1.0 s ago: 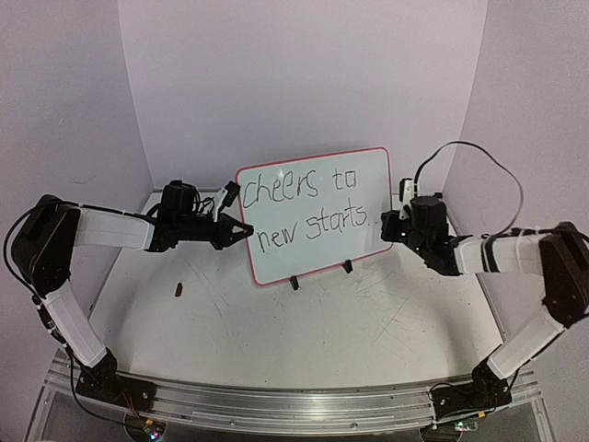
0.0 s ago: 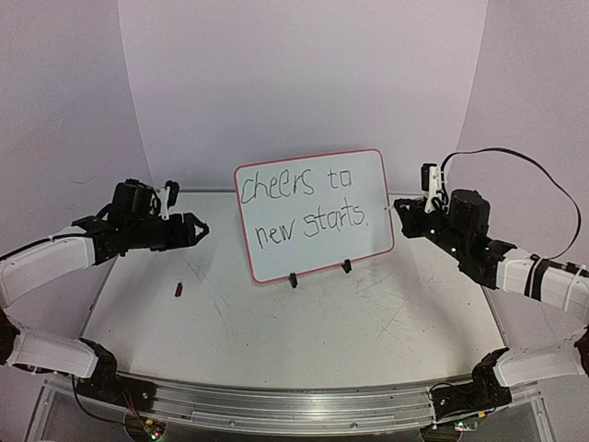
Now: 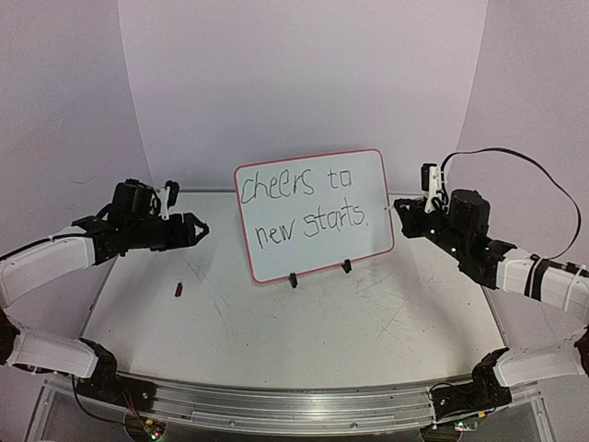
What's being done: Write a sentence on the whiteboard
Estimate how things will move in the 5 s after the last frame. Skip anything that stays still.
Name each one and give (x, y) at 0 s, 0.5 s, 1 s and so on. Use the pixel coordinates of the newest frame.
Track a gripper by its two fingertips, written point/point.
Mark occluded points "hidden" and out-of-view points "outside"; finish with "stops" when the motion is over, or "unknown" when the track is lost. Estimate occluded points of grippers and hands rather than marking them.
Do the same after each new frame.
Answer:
white marker pen: (397, 206) (391, 211) (391, 211) (368, 216) (310, 242) (291, 252) (288, 256) (287, 257) (289, 252) (289, 254) (286, 258)
dark red marker cap: (179, 289) (179, 289) (180, 290) (236, 289) (268, 273) (273, 271) stops
left gripper: (208, 232)/(206, 226) (175, 286)/(190, 283) (177, 292)/(185, 290) (235, 296)/(239, 289) (268, 278)/(270, 272) (273, 275)/(275, 269) stops
right gripper: (395, 206)/(396, 201) (388, 211)/(390, 206) (388, 211)/(390, 206) (364, 217)/(365, 213) (309, 240)/(309, 235) (291, 250)/(291, 245) (287, 254)/(287, 249) (286, 255)/(286, 250) (289, 250)/(289, 245) (288, 252)/(288, 246) (284, 257)/(284, 251)

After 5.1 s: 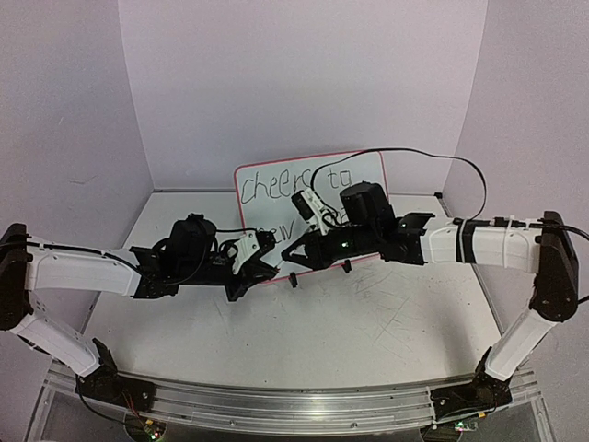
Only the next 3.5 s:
white marker pen: (285, 259) (278, 263) (266, 265) (268, 262) (255, 266) (233, 279) (219, 292) (204, 305)
dark red marker cap: (274, 272) (269, 275) (257, 278) (258, 277) (248, 288) (229, 305) (215, 315) (201, 325)
left gripper: (274, 275)/(276, 270) (269, 278)/(272, 273) (257, 281)/(261, 274) (257, 281)/(261, 274) (247, 295)/(250, 287) (234, 298)/(236, 290) (229, 287)/(231, 278) (224, 276)/(226, 266)
right gripper: (283, 258)/(283, 252) (273, 266)/(273, 261) (261, 267)/(262, 263) (270, 254)/(272, 248) (316, 204)/(320, 199) (355, 172)/(361, 169) (376, 168)/(383, 165) (397, 163)/(405, 161)

